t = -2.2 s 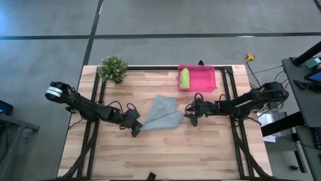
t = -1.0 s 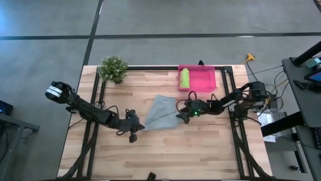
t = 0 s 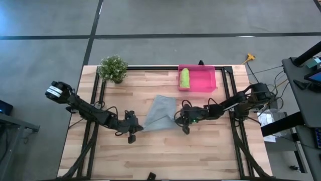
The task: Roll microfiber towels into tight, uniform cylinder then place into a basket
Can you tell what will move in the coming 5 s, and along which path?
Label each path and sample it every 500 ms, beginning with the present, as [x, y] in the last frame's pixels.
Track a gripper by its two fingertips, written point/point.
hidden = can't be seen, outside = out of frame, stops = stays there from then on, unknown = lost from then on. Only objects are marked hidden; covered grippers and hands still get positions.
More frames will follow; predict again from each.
gray microfiber towel: [162, 115] [159, 110] [154, 106] [156, 105] [162, 107] [167, 114] [158, 106] [159, 114] [161, 129] [161, 134] [162, 131]
robot's left gripper: [143, 128]/[143, 128] [139, 120]/[139, 120] [129, 96]/[129, 96] [132, 96]/[132, 96] [131, 92]/[131, 92] [141, 105]/[141, 105] [133, 90]/[133, 90] [139, 117]/[139, 117] [137, 154]/[137, 154] [140, 152]/[140, 152] [140, 132]/[140, 132]
robot's right gripper: [174, 121]/[174, 121] [173, 111]/[173, 111] [175, 106]/[175, 106] [180, 100]/[180, 100] [182, 97]/[182, 97] [183, 98]/[183, 98] [180, 94]/[180, 94] [176, 112]/[176, 112] [185, 148]/[185, 148] [182, 155]/[182, 155] [185, 133]/[185, 133]

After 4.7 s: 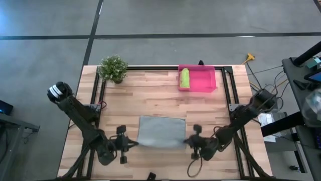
gray microfiber towel: [161, 132] [162, 130] [162, 129] [162, 128] [162, 126] stops
robot's left gripper: [139, 144]/[139, 144] [140, 128]/[140, 128] [140, 124]/[140, 124] [140, 118]/[140, 118] [141, 116]/[141, 116] [142, 114]/[142, 114] [143, 114]/[143, 114] [143, 115]/[144, 119] [140, 133]/[139, 138] [140, 134]/[139, 139] [142, 130]/[141, 136]
robot's right gripper: [182, 142]/[182, 142] [185, 130]/[185, 130] [183, 126]/[183, 126] [183, 122]/[183, 122] [182, 118]/[182, 118] [184, 118]/[184, 118] [184, 117]/[184, 117] [183, 119]/[185, 116] [185, 134]/[186, 129] [184, 141]/[185, 137] [180, 142]/[181, 138]

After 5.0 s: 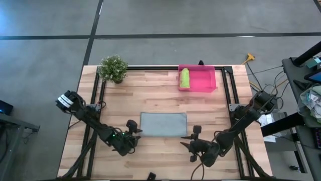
robot's left gripper: [142, 130]/[141, 136] [143, 128]/[142, 134] [142, 133]/[142, 133] [144, 138]/[144, 138] [147, 144]/[147, 144] [160, 143]/[160, 143] [163, 143]/[163, 143] [163, 145]/[163, 145] [163, 146]/[163, 146] [163, 145]/[163, 146] [160, 142]/[160, 146]
robot's right gripper: [180, 142]/[181, 138] [181, 140]/[181, 137] [182, 140]/[182, 137] [184, 128]/[184, 128] [181, 116]/[181, 116] [180, 120]/[180, 120] [174, 145]/[173, 142] [163, 147]/[162, 142] [164, 146]/[163, 143] stops

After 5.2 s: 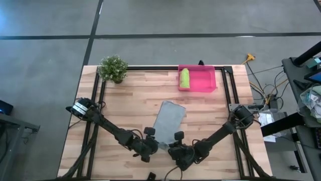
gray microfiber towel: [169, 124] [170, 123] [171, 122] [170, 128] [167, 142] [166, 142] [165, 139] [165, 137] [163, 135] [162, 133] [160, 131]
robot's left gripper: [158, 142]/[158, 147] [159, 141]/[158, 146] [160, 139]/[160, 143] [158, 138]/[158, 139] [155, 160]/[155, 160] [161, 143]/[161, 143] [162, 129]/[162, 129] [159, 128]/[159, 128] [158, 126]/[158, 126] [154, 126]/[154, 126] [153, 123]/[153, 123]
robot's right gripper: [168, 144]/[168, 144] [170, 141]/[170, 141] [172, 139]/[172, 139] [176, 142]/[176, 142] [181, 155]/[181, 155] [182, 156]/[182, 156] [181, 151]/[181, 151] [178, 137]/[178, 137] [178, 134]/[178, 133] stops

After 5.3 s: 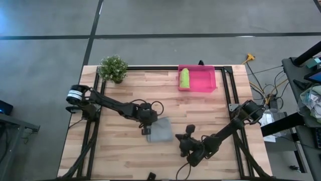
gray microfiber towel: [159, 130] [159, 129] [159, 129] [158, 128] [158, 128] [157, 129] [157, 132] [157, 134] [155, 138] [154, 140] [153, 139]
robot's left gripper: [153, 121]/[153, 121] [153, 117]/[153, 121] [153, 116]/[153, 121] [152, 134]/[150, 138] [152, 137]/[150, 141] [152, 136]/[151, 141] [150, 141]/[149, 144] [148, 146]/[148, 147] [147, 154]/[147, 154] [146, 152]/[146, 152] [149, 152]/[149, 152]
robot's right gripper: [175, 135]/[175, 134] [174, 139]/[174, 136] [171, 139]/[170, 136] [170, 138]/[169, 135] [169, 137]/[168, 134] [168, 135]/[168, 134] [169, 142]/[169, 142] [168, 143]/[168, 143] [167, 146]/[167, 144] [167, 152]/[164, 146] [165, 150]/[163, 145]

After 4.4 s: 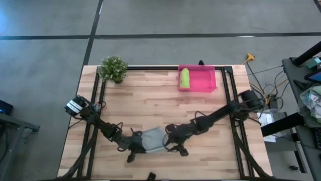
robot's left gripper: [146, 153]/[146, 153] [148, 151]/[148, 151] [148, 152]/[148, 152] [147, 155]/[147, 155] [143, 156]/[143, 157] [141, 155]/[138, 161] [141, 159]/[139, 164] [148, 154]/[147, 156] [145, 148]/[145, 149] [147, 144]/[147, 146] [145, 145]/[145, 146]
robot's right gripper: [168, 152]/[165, 147] [166, 149]/[164, 145] [159, 148]/[158, 144] [159, 149]/[158, 147] [159, 154]/[159, 154] [159, 153]/[159, 153] [157, 148]/[157, 148] stops

